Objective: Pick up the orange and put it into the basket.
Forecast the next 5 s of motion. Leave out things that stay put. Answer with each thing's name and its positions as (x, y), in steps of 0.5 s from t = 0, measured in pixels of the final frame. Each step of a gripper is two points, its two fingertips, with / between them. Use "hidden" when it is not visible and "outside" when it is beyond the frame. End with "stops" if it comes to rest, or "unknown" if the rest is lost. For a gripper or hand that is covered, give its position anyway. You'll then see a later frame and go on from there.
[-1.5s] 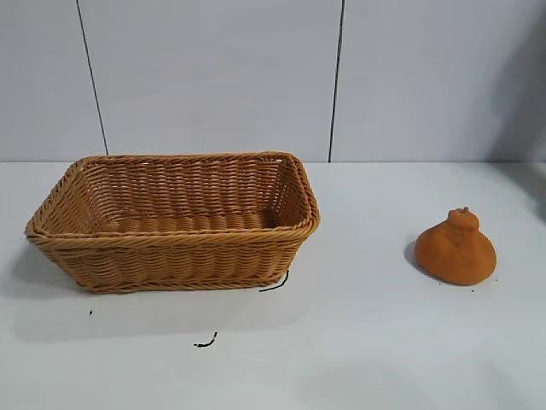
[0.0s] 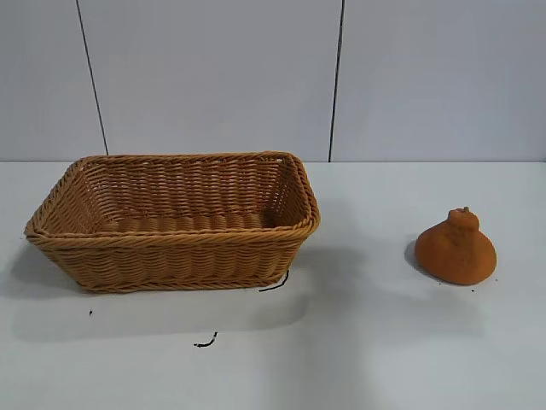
orange with knobby top: (456, 249) (456, 249) (456, 229) (457, 180) (458, 131) (427, 113) (339, 152) (252, 191) (196, 216) stops
black robot gripper: outside outside (437, 184)/(511, 188) (442, 155)/(502, 151) (448, 127)/(494, 114) (418, 121)/(457, 103) (322, 154)/(369, 139) (226, 187)/(282, 175) (167, 188)/(237, 178) (251, 105)/(321, 102) (389, 102)/(459, 102)

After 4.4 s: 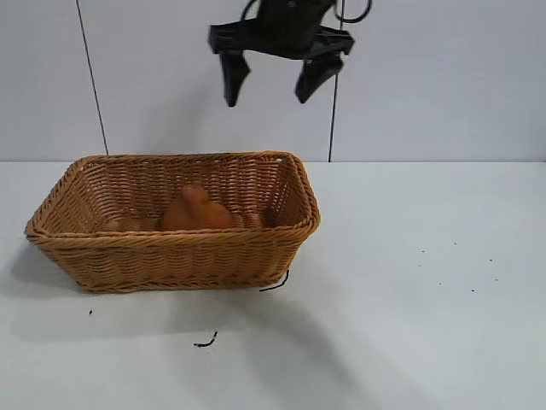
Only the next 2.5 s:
black robot gripper: (231, 106)/(302, 102) (387, 101)/(457, 101) (401, 106)/(472, 109) outside outside outside

